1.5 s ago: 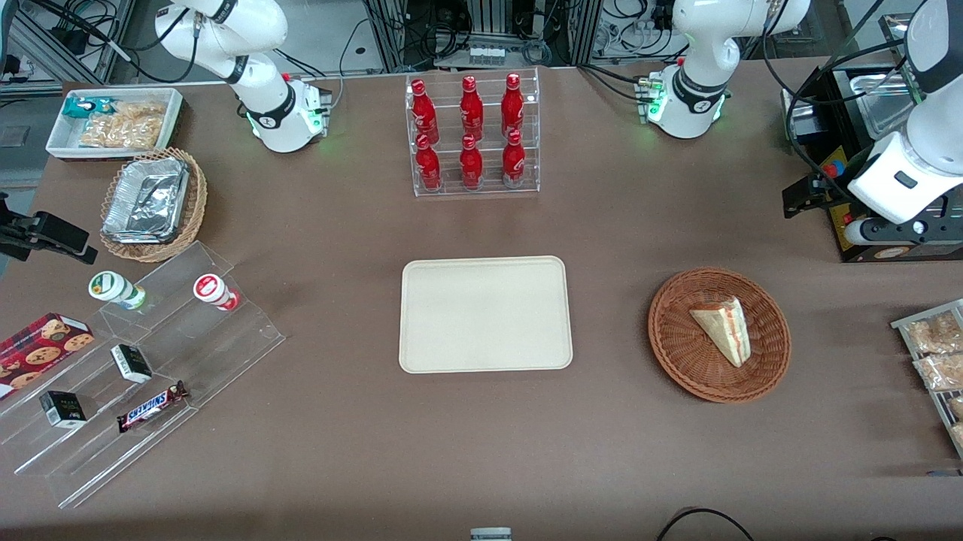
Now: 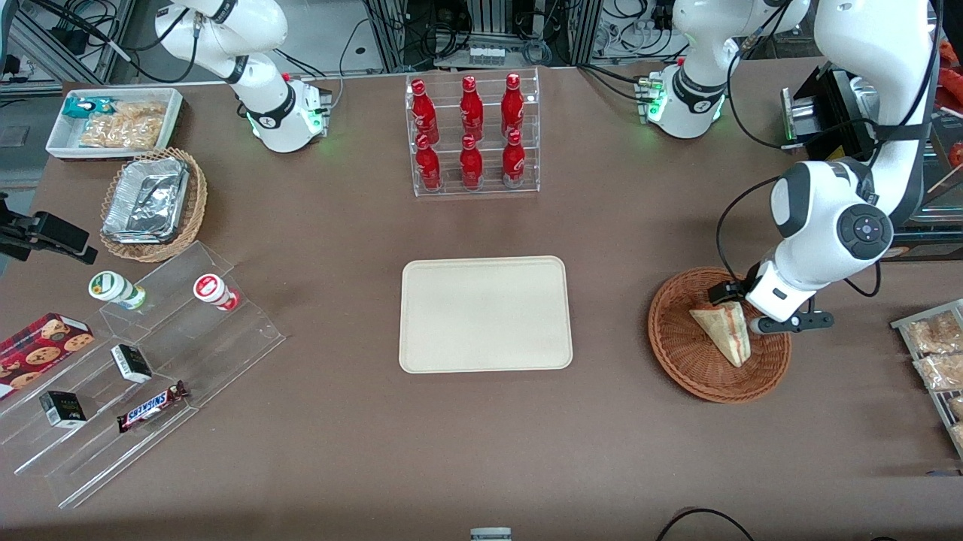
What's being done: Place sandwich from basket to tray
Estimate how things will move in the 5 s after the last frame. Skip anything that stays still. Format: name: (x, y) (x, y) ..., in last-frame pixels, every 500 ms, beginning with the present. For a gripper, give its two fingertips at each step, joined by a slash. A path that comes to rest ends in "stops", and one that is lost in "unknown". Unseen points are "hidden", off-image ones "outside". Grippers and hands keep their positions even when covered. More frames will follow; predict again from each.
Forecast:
triangular sandwich: (724, 329) (724, 331) (724, 333) (721, 328) (682, 326) (588, 337) (519, 327) (484, 322) (480, 310) stops
gripper: (716, 303)/(758, 298) (717, 327)/(748, 304) (710, 330)/(736, 307) (718, 317)/(726, 312) (680, 311)/(687, 309) (584, 314)/(591, 313) (502, 307)/(509, 306) (479, 305)/(485, 304) (478, 293)/(484, 292) (478, 291)/(485, 290) (463, 301)/(497, 296)

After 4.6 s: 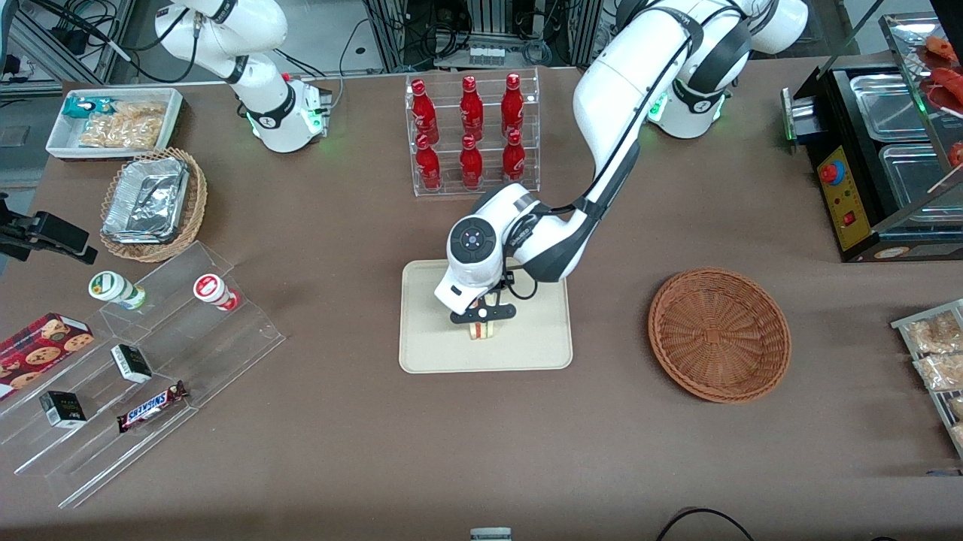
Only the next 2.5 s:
gripper: (475, 292)/(489, 291) (462, 300)/(505, 294) (511, 294)/(558, 282) (574, 296)/(622, 282) (652, 283)/(704, 273) (711, 239)/(766, 234)

